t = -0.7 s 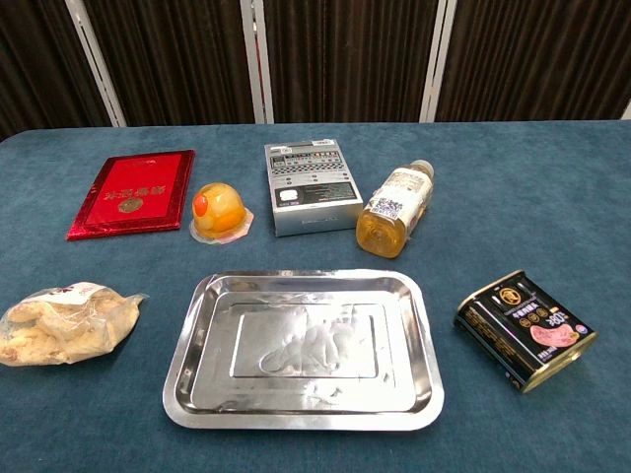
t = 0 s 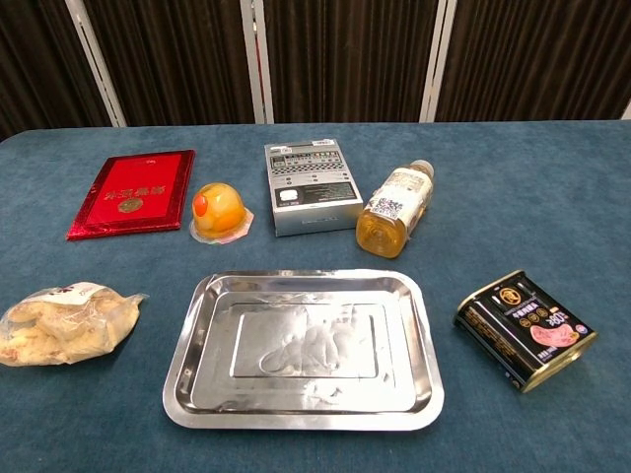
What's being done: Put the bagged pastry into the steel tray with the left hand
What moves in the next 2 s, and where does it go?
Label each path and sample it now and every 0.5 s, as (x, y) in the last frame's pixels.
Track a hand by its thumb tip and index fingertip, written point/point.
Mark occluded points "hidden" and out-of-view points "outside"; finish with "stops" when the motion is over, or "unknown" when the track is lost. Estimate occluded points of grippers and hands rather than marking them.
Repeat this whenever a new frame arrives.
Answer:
bagged pastry: (69, 325) (63, 326) (112, 268) (225, 278) (282, 340)
left robot hand: outside (79, 342)/(81, 288) (132, 278)/(127, 219) (185, 252)/(204, 160) (162, 262)/(202, 125)

